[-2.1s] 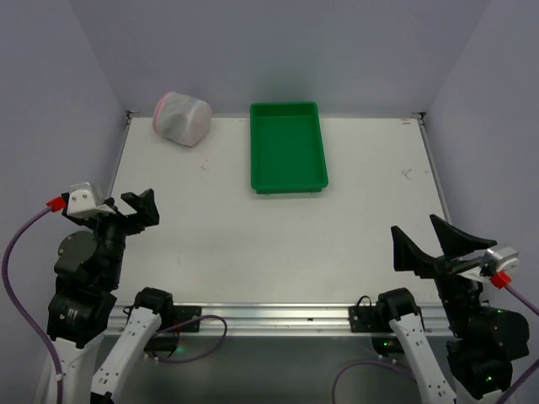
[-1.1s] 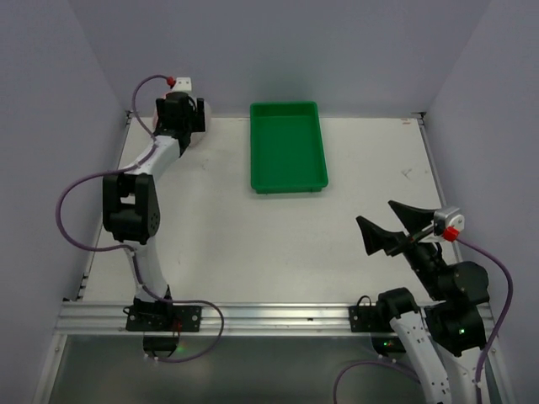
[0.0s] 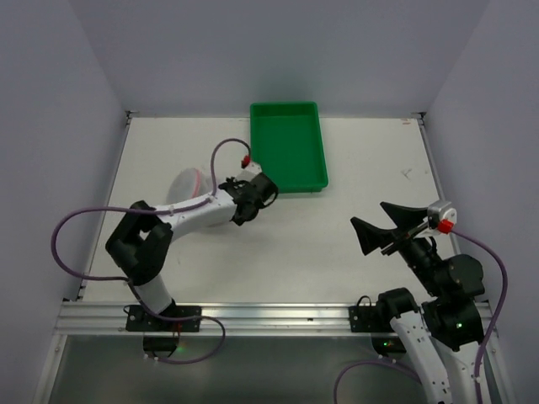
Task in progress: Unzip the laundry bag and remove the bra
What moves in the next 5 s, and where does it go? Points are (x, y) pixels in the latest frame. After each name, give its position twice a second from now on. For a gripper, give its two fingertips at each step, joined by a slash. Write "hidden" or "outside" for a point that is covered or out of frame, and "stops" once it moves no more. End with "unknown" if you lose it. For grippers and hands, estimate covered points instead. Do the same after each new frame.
white mesh laundry bag with pink trim: (197, 197) (257, 232) (250, 231) (250, 231) (250, 231) (250, 253) (250, 253) (253, 252) (258, 248) (263, 242) (262, 242)
robot's left gripper: (220, 201)/(220, 201) (272, 249)/(286, 261) (299, 235)/(324, 255) (241, 169)/(265, 183) (243, 190)/(255, 200) (243, 212)/(253, 220) (233, 205)/(253, 217) (243, 231)/(243, 231) (241, 226)/(241, 226) (241, 234)/(244, 229) (220, 224)/(243, 213)
robot's right gripper: (353, 218)/(380, 203) (362, 225)/(390, 210) (370, 230)/(400, 214) (358, 236)/(385, 216) (354, 238)/(380, 217) (350, 239)/(375, 219) (349, 241)/(373, 219) (348, 243)/(371, 220) (332, 230)/(352, 215) (296, 237)/(315, 228) (287, 239)/(308, 235)

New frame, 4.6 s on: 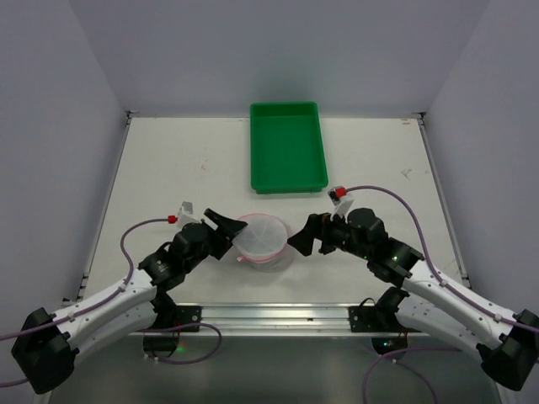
white mesh laundry bag with pink trim: (263, 242) (262, 243) (263, 245) (262, 244) (258, 234) (255, 230) (255, 230) (255, 230) (253, 229) (258, 225) (263, 225)
robot's left gripper: (235, 238)/(245, 223) (215, 217)/(241, 210) (238, 230)/(250, 232) (247, 237)/(247, 237) (236, 223)/(236, 223) (236, 221)/(236, 221) (238, 222)/(238, 222) (238, 222)/(238, 222) (236, 220)/(236, 220) (236, 221)/(236, 221) (238, 207)/(260, 199)
robot's right gripper: (289, 240)/(310, 233) (286, 238)/(308, 235) (287, 239)/(308, 234) (278, 252)/(300, 243) (250, 264)/(269, 255) (249, 264)/(259, 261) (249, 252)/(256, 250) (253, 249)/(255, 249) (257, 247)/(257, 247) (281, 244)/(281, 244) (264, 249)/(264, 249)

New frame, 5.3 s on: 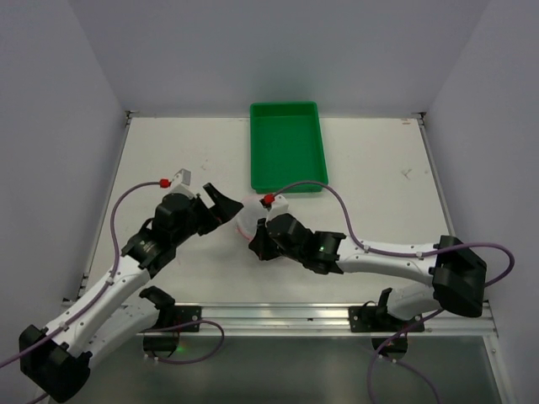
robot's left gripper: (222, 217)/(242, 205) (244, 230)/(245, 229) (245, 224)/(245, 224) (246, 206)/(268, 199) (229, 220)/(247, 211) (241, 223)/(241, 223) (249, 207)/(250, 207) (229, 197)/(254, 190) (234, 223)/(244, 219) (243, 218)/(243, 218) (250, 192)/(266, 188)
robot's right gripper: (250, 245)/(250, 245) (247, 245)/(247, 245) (289, 239)/(289, 239) (264, 249)/(264, 249) (245, 238)/(245, 238) (256, 245)/(256, 245) (284, 242)/(284, 242) (241, 241)/(241, 241) (239, 232)/(239, 232) (272, 243)/(272, 243) (259, 246)/(259, 246)

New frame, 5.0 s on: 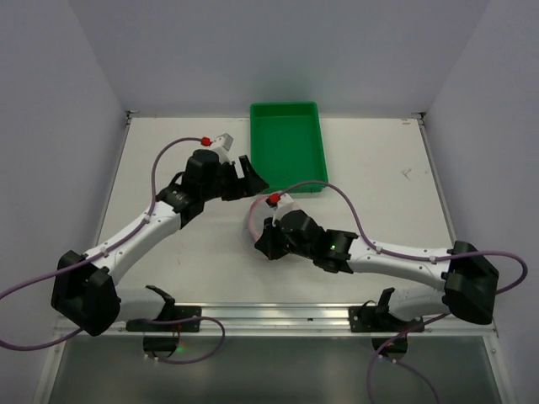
white mesh laundry bag with pink trim: (274, 225) (266, 226) (264, 226) (262, 231) (260, 234) (259, 234) (259, 234) (257, 234) (261, 236) (271, 246) (275, 268)
black bra: hidden hidden hidden hidden hidden hidden hidden hidden hidden (271, 247) (279, 256)
robot's left gripper: (248, 189)/(267, 185) (235, 220)/(249, 215) (247, 219)/(247, 219) (243, 237)/(245, 236) (226, 220)/(246, 215) (229, 216)/(248, 215) (229, 213)/(249, 213) (223, 213)/(243, 212) (214, 210)/(235, 207) (212, 207)/(232, 203) (220, 212)/(239, 210)
robot's right gripper: (256, 244)/(256, 244) (239, 232)/(239, 232) (264, 237)/(264, 237) (298, 247)/(298, 247) (283, 232)/(300, 228) (280, 233)/(297, 229) (278, 225)/(292, 222) (269, 216)/(270, 216) (295, 197)/(295, 197) (289, 235)/(289, 235) (305, 311)/(297, 299)

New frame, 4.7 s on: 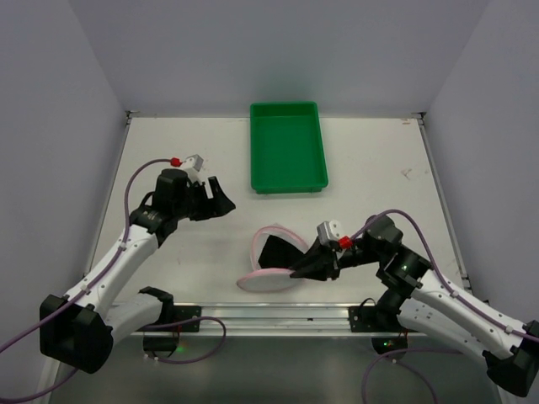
white mesh laundry bag with pink trim: (274, 258) (277, 276) (278, 284) (278, 284) (280, 283) (281, 281) (281, 282) (281, 278) (280, 274) stops
black bra: (280, 255) (279, 256) (279, 257) (279, 257) (280, 255) (281, 250) (280, 245) (286, 185) (289, 130) (292, 121) (279, 134)
pink bra: hidden hidden hidden hidden hidden (284, 257) (284, 256) (286, 251) (285, 247) stops
robot's left gripper: (215, 210)/(234, 206) (225, 214)/(242, 213) (240, 231)/(255, 233) (240, 234)/(255, 235) (243, 234)/(257, 235) (249, 235)/(262, 236) (264, 240)/(264, 240) (267, 235)/(267, 235) (266, 225)/(266, 225) (259, 226)/(259, 226) (260, 226)/(260, 226)
robot's right gripper: (291, 276)/(290, 271) (293, 292)/(289, 275) (272, 264)/(279, 253) (261, 268)/(272, 253) (271, 262)/(271, 262) (271, 248)/(271, 248) (276, 238)/(276, 238) (294, 178)/(294, 178) (293, 104)/(293, 104) (291, 103)/(291, 103) (281, 127)/(298, 120)

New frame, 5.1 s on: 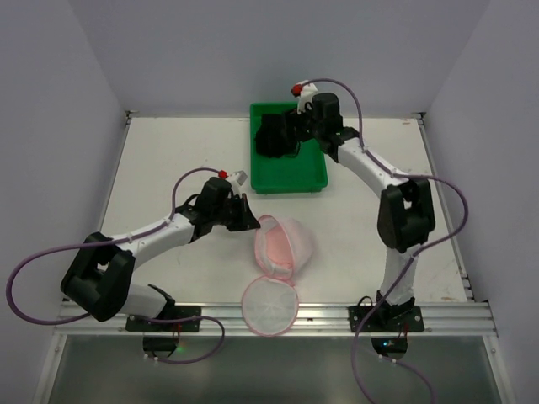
white mesh laundry bag with pink trim: (279, 272) (279, 272) (277, 274) (277, 274) (276, 274) (277, 276) (281, 274) (284, 274) (284, 274) (284, 273) (278, 256)
pink bra: (283, 245) (283, 246) (282, 250) (281, 252) (278, 252) (274, 248) (274, 222) (284, 146) (282, 164) stops
robot's left gripper: (260, 226)/(260, 226) (259, 226)/(259, 226) (256, 228)/(256, 228) (256, 229)/(256, 229) (256, 229)/(256, 229) (255, 233)/(255, 233) (253, 237)/(253, 237) (253, 240)/(253, 240) (253, 240)/(253, 240) (254, 235)/(255, 235) (271, 198)/(279, 199)
robot's right gripper: (282, 130)/(299, 122) (250, 218)/(257, 210) (265, 240)/(270, 236) (264, 257)/(279, 241) (266, 252)/(272, 246) (272, 248)/(273, 248) (274, 219)/(275, 218) (287, 138)/(288, 138) (278, 159)/(284, 157) (271, 157)/(295, 146) (281, 243)/(302, 230)

